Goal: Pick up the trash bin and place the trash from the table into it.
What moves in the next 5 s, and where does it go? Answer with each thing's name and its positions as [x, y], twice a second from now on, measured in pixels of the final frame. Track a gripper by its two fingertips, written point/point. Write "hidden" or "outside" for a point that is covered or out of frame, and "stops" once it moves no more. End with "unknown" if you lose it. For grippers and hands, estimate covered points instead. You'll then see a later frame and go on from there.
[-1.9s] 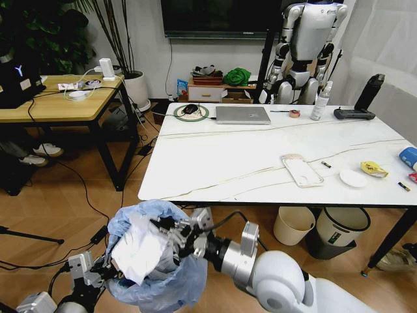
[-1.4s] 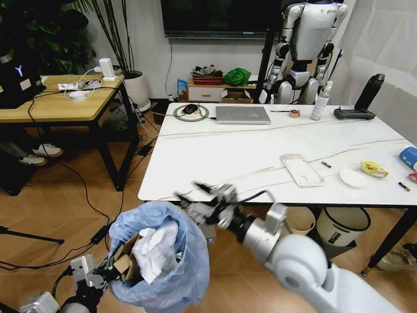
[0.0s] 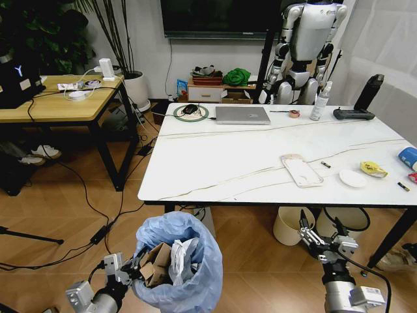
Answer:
trash bin with blue liner: [178, 264] [179, 265] [181, 265] [182, 265] [182, 266] [182, 267] [182, 268] [176, 270] [169, 271] [162, 273] [160, 273]
crumpled white paper: [183, 261] [184, 262] [186, 263] [186, 263] [186, 265] [186, 267] [186, 270] [181, 272] [174, 273] [167, 275] [165, 275]
rectangular paper plate: [302, 170] [293, 170] [289, 170] [289, 170] [270, 170] [246, 169] [222, 169] [218, 169] stops
round white lid: [353, 178] [343, 178] [340, 178] [340, 178] [320, 178] [294, 178] [269, 177] [264, 177] stops
small black battery: [326, 164] [317, 164] [314, 164] [314, 164] [296, 164] [273, 164] [250, 163] [246, 163] stops
robot's left gripper: [144, 249]/[144, 249] [146, 249]/[146, 249] [146, 249]/[146, 249] [147, 250]/[147, 250] [147, 251]/[147, 251] [148, 251]/[148, 251] [148, 253]/[148, 253] [141, 255]/[141, 255] [126, 265]/[126, 265] [122, 266]/[122, 266] [120, 268]/[120, 268]
robot's right gripper: [334, 219]/[305, 213] [330, 219]/[301, 213] [332, 217]/[303, 212] [330, 218]/[301, 213] [330, 219]/[301, 214] [330, 218]/[301, 214] [321, 207]/[290, 207] [304, 186]/[277, 189] [282, 169]/[259, 171] [243, 171]/[221, 181] [225, 169]/[205, 180]

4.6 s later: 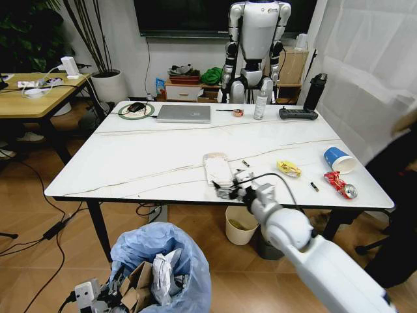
trash bin with blue liner: [161, 273] [160, 273] [160, 270] [160, 268] [160, 266] [159, 264] [159, 263] stops
crumpled white paper: [166, 276] [165, 275] [166, 271] [166, 269] [165, 266] [165, 264] stops
rectangular paper plate: [218, 169] [218, 169] [218, 169] [214, 167] [207, 166] [178, 190] [146, 228] [146, 230] [144, 231] [143, 240] [144, 247]
robot's left gripper: [121, 268]/[121, 268] [120, 267]/[120, 267] [120, 263]/[120, 263] [121, 261]/[121, 261] [122, 257]/[122, 257] [120, 254]/[121, 254] [121, 253]/[121, 253] [122, 253]/[122, 253] [121, 252]/[121, 252] stops
robot's right gripper: [235, 172]/[214, 182] [225, 167]/[205, 178] [224, 171]/[214, 176] [221, 177]/[221, 177] [217, 166]/[217, 166] [190, 193]/[190, 193] [159, 235]/[159, 235] [162, 231]/[162, 231] [162, 234]/[162, 234] [166, 238]/[166, 238] [171, 237]/[168, 241]

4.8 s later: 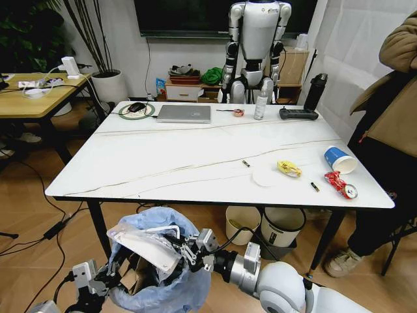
rectangular paper plate: [144, 247] [145, 247] [145, 247] [146, 247] [148, 250] stops
round white lid: [264, 177] [264, 177] [264, 177] [264, 177] [264, 177] [264, 177] [264, 177] [264, 177] [263, 177] [262, 174] [261, 169]
robot's right gripper: [168, 238]/[168, 238] [175, 233]/[165, 246] [186, 224]/[166, 251] [198, 225]/[178, 251] [211, 220]/[191, 244] [257, 178]/[234, 189] [284, 176]/[262, 183] [275, 177]/[254, 185] [267, 180]/[256, 184] [262, 181]/[262, 181] [262, 178]/[262, 178]

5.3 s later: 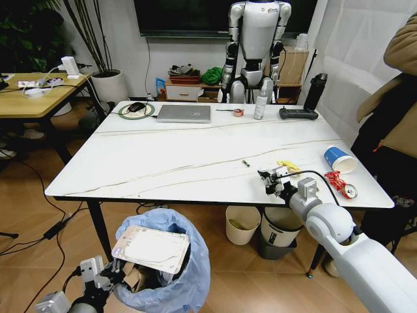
trash bin with blue liner: [162, 261] [162, 260] [161, 260] [159, 259] [157, 258] [156, 257] [155, 254] [154, 253] stops
crumpled white paper: [167, 264] [167, 263] [167, 262] [165, 261] [162, 259] [160, 258] [160, 255] [158, 254] stops
rectangular paper plate: [150, 249] [150, 248] [150, 247] [148, 245] [146, 244] [144, 242] [141, 240] [141, 239] stops
round white lid: [260, 167] [255, 168] [246, 163] [213, 173] [180, 184] [147, 194] [136, 215] [149, 221] [150, 220] [153, 221] [157, 221]
robot's left gripper: [125, 250]/[125, 250] [125, 249]/[125, 249] [125, 248]/[125, 248] [125, 246]/[125, 246] [123, 245]/[123, 245] [119, 245]/[119, 245] [118, 243]/[118, 243] [117, 240]/[117, 240] stops
robot's right gripper: [260, 173]/[260, 173] [256, 174]/[256, 174] [249, 169]/[249, 169] [232, 166]/[232, 166] [197, 170]/[197, 170] [140, 206]/[140, 206] [127, 227]/[127, 228] [140, 233]/[140, 233] [142, 232]/[141, 234] [144, 243]/[143, 244] [148, 234]/[139, 248]

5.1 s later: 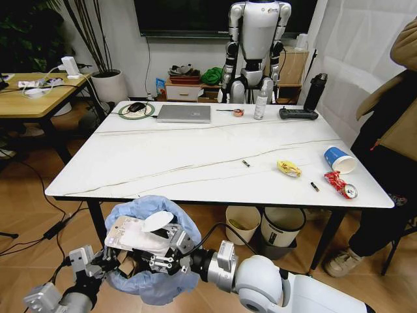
trash bin with blue liner: [154, 250] [154, 249] [158, 253] [160, 256] [160, 256] [160, 255] [160, 254] [161, 254] stops
crumpled white paper: [158, 252] [159, 251] [163, 257] [166, 260] [165, 259] [165, 258] [165, 257] [166, 257] stops
rectangular paper plate: [141, 235] [143, 235] [148, 239] [151, 243] [151, 240] [151, 240] [151, 239] [152, 239] [152, 236] [154, 236] [157, 237]
round white lid: [158, 221] [164, 222] [168, 228] [170, 231] [169, 229] [168, 228] [168, 228] [169, 228] [168, 227] [169, 228] hidden
small black battery: [246, 163] [246, 163] [246, 163] [246, 163] [246, 163] [246, 163] [242, 162] [213, 168] [154, 211] [155, 226] hidden
robot's left gripper: [116, 237]/[116, 237] [116, 236]/[116, 236] [121, 241]/[121, 241] [123, 242]/[123, 242] [122, 241]/[122, 241] [121, 241]/[122, 241] [122, 240]/[122, 240] [122, 241]/[122, 241] [122, 239]/[122, 239] [123, 237]/[123, 237] [127, 239]/[127, 239]
robot's right gripper: [150, 233]/[138, 251] [160, 228]/[144, 252] [204, 184]/[181, 203] [269, 157]/[247, 162] [262, 160]/[243, 163] [251, 166]/[240, 168] [250, 168]/[249, 169] [213, 165]/[213, 165] [157, 218]/[157, 218] [177, 200]/[166, 210] [246, 172]/[224, 179]

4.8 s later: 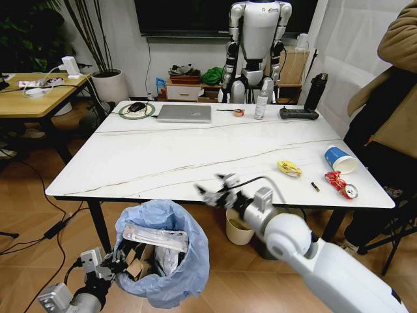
trash bin with blue liner: [162, 254] [164, 251] [167, 248] [171, 256] [176, 262] [180, 264] stops
crumpled white paper: [168, 257] [170, 255] [172, 252] [176, 261] [181, 267] [184, 269] stops
rectangular paper plate: [156, 238] [158, 236] [161, 233] [166, 242] [172, 248] [176, 250] stops
robot's left gripper: [125, 240]/[125, 240] [128, 237]/[128, 237] [131, 235]/[131, 235] [137, 247]/[137, 247] [144, 244]/[144, 244] [144, 247]/[144, 247] [145, 247]/[145, 247] stops
robot's right gripper: [211, 178]/[193, 189] [281, 169]/[258, 171] [340, 184]/[311, 182] [352, 210]/[322, 205] [351, 213]/[321, 206] [349, 212]/[321, 205] [348, 211]/[320, 205] [348, 210]/[320, 204] [347, 209]/[319, 204] stops

